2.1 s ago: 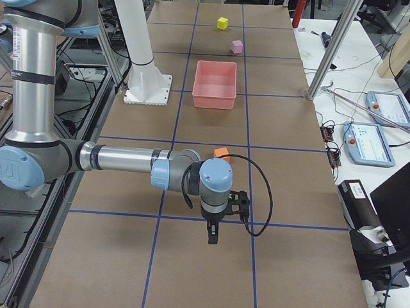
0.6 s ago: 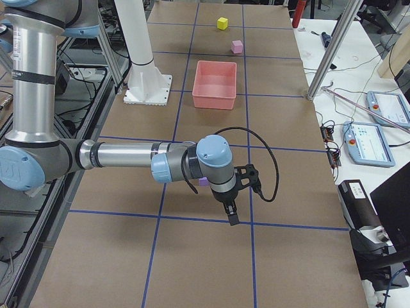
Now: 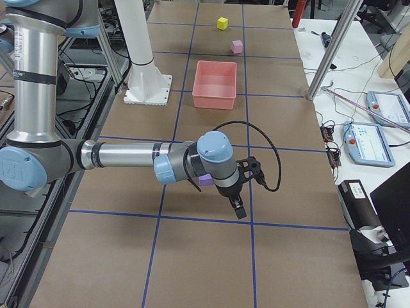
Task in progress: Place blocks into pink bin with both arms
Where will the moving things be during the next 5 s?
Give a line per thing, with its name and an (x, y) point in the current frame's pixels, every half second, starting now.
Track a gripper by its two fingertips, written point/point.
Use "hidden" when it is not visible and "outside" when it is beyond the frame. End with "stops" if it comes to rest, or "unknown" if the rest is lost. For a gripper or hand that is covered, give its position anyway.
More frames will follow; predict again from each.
yellow block: (222, 24) (222, 24) (222, 24) (222, 24) (222, 24) (222, 24) (222, 24) (222, 24) (222, 24) (226, 24) (233, 24)
robot's left gripper: outside outside (228, 4)/(223, 9) (225, 12)/(219, 16) (223, 14)/(218, 19) (224, 15)/(219, 19) (223, 17)/(218, 21) (223, 19)/(217, 24) (224, 22)/(218, 26) (224, 24)/(219, 28) (230, 27)/(226, 29)

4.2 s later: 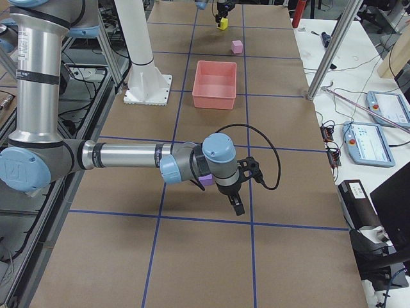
yellow block: (222, 24) (229, 24) (236, 25) (239, 29) (228, 49) (220, 68) (219, 79) (218, 91) hidden hidden hidden
orange block: hidden hidden hidden hidden hidden (222, 157) (222, 157) (222, 157) (225, 144) (228, 131) (231, 118)
robot's left gripper: (223, 23)/(218, 27) (225, 25)/(221, 28) (236, 27)/(232, 30) (241, 28)/(238, 30) (230, 50)/(229, 54) (219, 64)/(217, 71) (229, 44)/(224, 52) (236, 30)/(231, 37) (237, 30)/(231, 37) (237, 30)/(231, 37) (241, 22)/(235, 29)
robot's right gripper: (230, 191)/(239, 211) (230, 191)/(239, 211) (230, 191)/(239, 211) (230, 190)/(239, 211) (233, 177)/(239, 198) (233, 153)/(238, 172) (228, 141)/(233, 157) (221, 144)/(226, 159) (220, 149)/(224, 163) (223, 146)/(225, 156) (231, 118)/(233, 127)

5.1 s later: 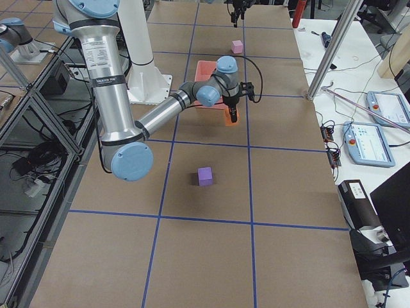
orange block: (231, 117) (227, 96) (222, 76) (221, 72) (224, 83) stops
robot's left gripper: (241, 21)/(235, 28) (242, 23)/(236, 29) (244, 26)/(237, 32) (245, 27)/(238, 33) (245, 28)/(239, 33) (243, 33)/(235, 38) (244, 35)/(234, 39) (243, 40)/(233, 45) (243, 43)/(233, 47) (239, 46)/(232, 49) (239, 40)/(234, 43)
robot's right gripper: (232, 113)/(234, 122) (233, 81)/(232, 90) (225, 67)/(223, 75) (219, 63)/(217, 69) (222, 58)/(218, 69) (233, 61)/(232, 72) (240, 73)/(242, 84) (243, 82)/(246, 94) (243, 85)/(246, 97) (243, 88)/(247, 100) (247, 99)/(254, 112)

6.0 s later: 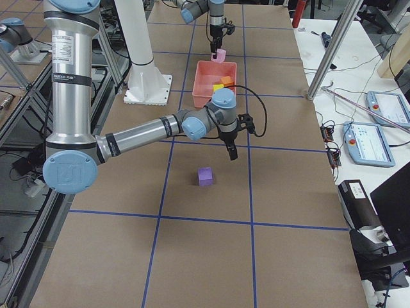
pink block: (218, 56) (214, 70) (213, 76) (213, 76) (213, 76) (213, 76) (213, 76) (213, 76) hidden hidden (213, 76)
purple block: (205, 176) (205, 176) (205, 176) (205, 176) (205, 176) (205, 176) (206, 172) (208, 159) (219, 127) (227, 92) (218, 75)
robot's left gripper: (218, 55)/(215, 59) (212, 55)/(206, 61) (225, 38)/(218, 45) (228, 35)/(221, 43) (228, 35)/(221, 43) (228, 35)/(221, 43) (228, 35)/(221, 43) (229, 32)/(222, 39) (240, 7)/(232, 13) outside outside
robot's right gripper: (227, 143)/(233, 158) (218, 147)/(222, 163) (213, 149)/(216, 165) (207, 157)/(210, 173) (203, 166)/(206, 182) (201, 169)/(203, 185) (202, 170)/(205, 186) (207, 157)/(210, 167) (218, 128)/(220, 138) (230, 86)/(230, 95) (218, 72)/(216, 79)

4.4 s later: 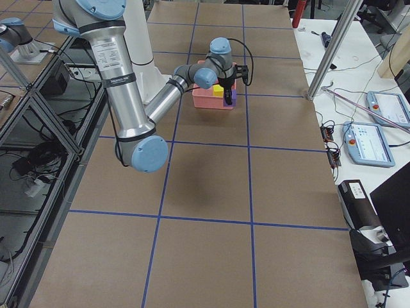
purple block: (229, 98) (221, 76) (213, 82) (205, 91) stops
robot's right gripper: (229, 96)/(230, 105) (223, 73)/(221, 80) (209, 74)/(206, 82) (212, 71)/(210, 82) (232, 75)/(233, 87) (242, 99)/(247, 112) (237, 132)/(243, 147) (222, 173)/(225, 192) (210, 193)/(211, 214) stops

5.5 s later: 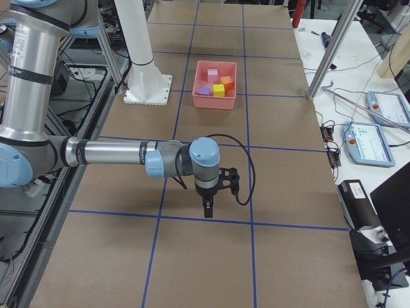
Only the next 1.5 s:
robot's right gripper: (208, 193)/(209, 214) (204, 199)/(204, 221) stops

